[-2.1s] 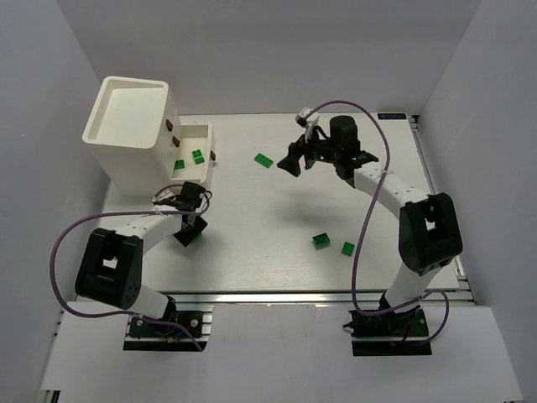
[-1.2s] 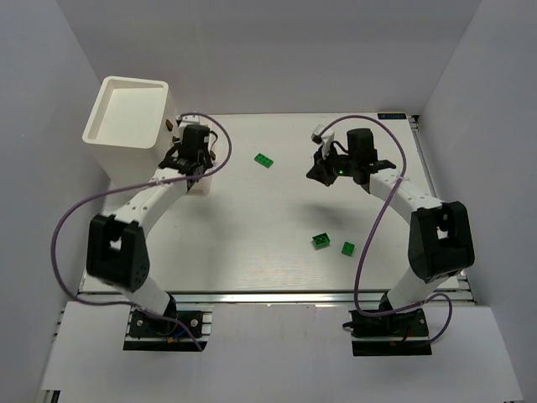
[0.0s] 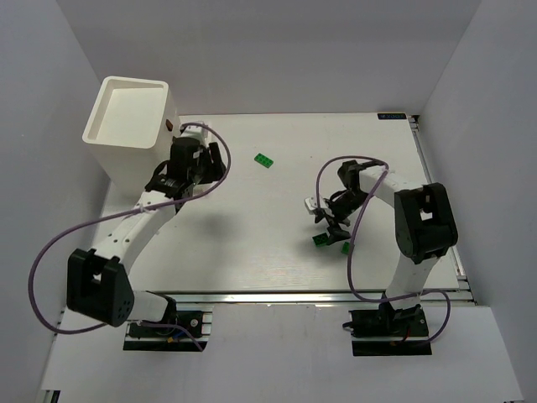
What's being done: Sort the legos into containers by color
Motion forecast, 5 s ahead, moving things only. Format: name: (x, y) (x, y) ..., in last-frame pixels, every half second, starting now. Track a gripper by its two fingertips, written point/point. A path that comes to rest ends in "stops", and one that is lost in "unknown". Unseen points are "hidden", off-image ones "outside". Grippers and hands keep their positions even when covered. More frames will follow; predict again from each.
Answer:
chunky green lego brick: (321, 241) (319, 236) (236, 169) (191, 149) (186, 154) hidden hidden hidden hidden hidden (181, 175)
long green lego brick: (263, 160) (263, 160) hidden (263, 160) (263, 160) (263, 160) (263, 160) (263, 160) (262, 160) (250, 164) (199, 138)
robot's left gripper: (205, 169)/(224, 167) (178, 182)/(198, 176) (163, 202)/(182, 191) (160, 204)/(179, 192) (163, 206)/(181, 194) (212, 185)/(212, 185) (246, 165)/(257, 156) (217, 175)/(231, 166) (198, 185)/(213, 175) (183, 189)/(199, 178) (174, 190)/(189, 179)
robot's right gripper: (326, 245)/(315, 224) (317, 241)/(313, 233) (231, 173)/(233, 164) (182, 149)/(188, 141) (180, 157)/(189, 143) (245, 124)/(246, 123) (275, 151)/(290, 138) (265, 171)/(278, 157) (261, 161)/(264, 159) (242, 164)/(245, 158) (194, 142)/(198, 134)

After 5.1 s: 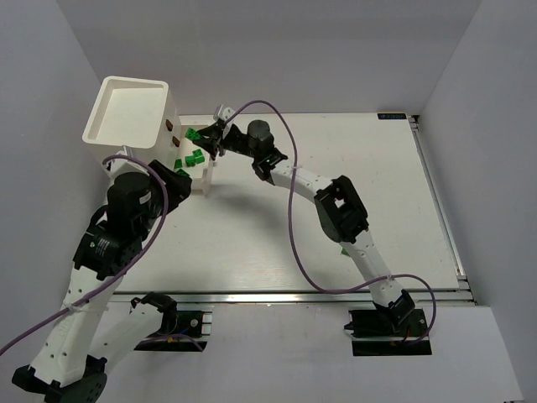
long green lego brick: (194, 135) (188, 153) (193, 170) stops
square green lego brick: (348, 249) hidden hidden (348, 249) (348, 249) (348, 249) (348, 250) (332, 226) (284, 186) (208, 155) (195, 154)
robot's left gripper: (173, 190)/(189, 178) (163, 196)/(178, 183) (170, 199)/(184, 188) (198, 192)/(201, 190) (209, 186)/(215, 183) (208, 191)/(213, 189) (207, 194)/(212, 191) (205, 196)/(210, 193) (189, 180)/(195, 176) (171, 175)/(177, 171) (173, 181)/(180, 177)
robot's right gripper: (193, 141)/(197, 133) (185, 155)/(193, 143) (198, 146)/(198, 145) (311, 179)/(314, 161) (356, 253)/(346, 230) (354, 257)/(342, 235) (355, 262)/(343, 243) (349, 259)/(341, 248) (273, 180)/(272, 168) (199, 157)/(203, 146) (182, 164)/(187, 152)

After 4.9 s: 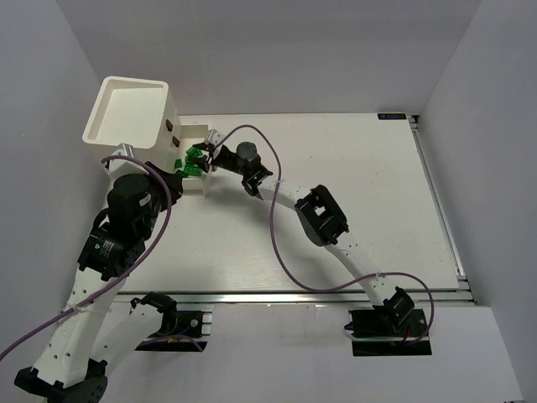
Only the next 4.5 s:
white drawer with brown handle: (193, 157) (193, 157) (193, 157) (193, 157) (193, 157) (193, 157) (180, 157) (169, 157) (164, 157) (164, 157)
robot's left gripper: (173, 179)/(179, 175) (172, 181)/(178, 177) (199, 179)/(204, 177) (227, 174)/(240, 173) (236, 156)/(246, 155) (227, 161)/(227, 161) (195, 164)/(210, 166) (183, 163)/(199, 165) (177, 164)/(195, 165) (204, 158)/(215, 159)
robot's right gripper: (187, 157)/(192, 146) (187, 169)/(194, 150) (216, 119)/(224, 109) (258, 125)/(270, 112) (302, 130)/(311, 123) (322, 142)/(322, 142) (324, 141)/(324, 141) (324, 142)/(324, 142) (324, 143)/(324, 143) (315, 156)/(331, 145)

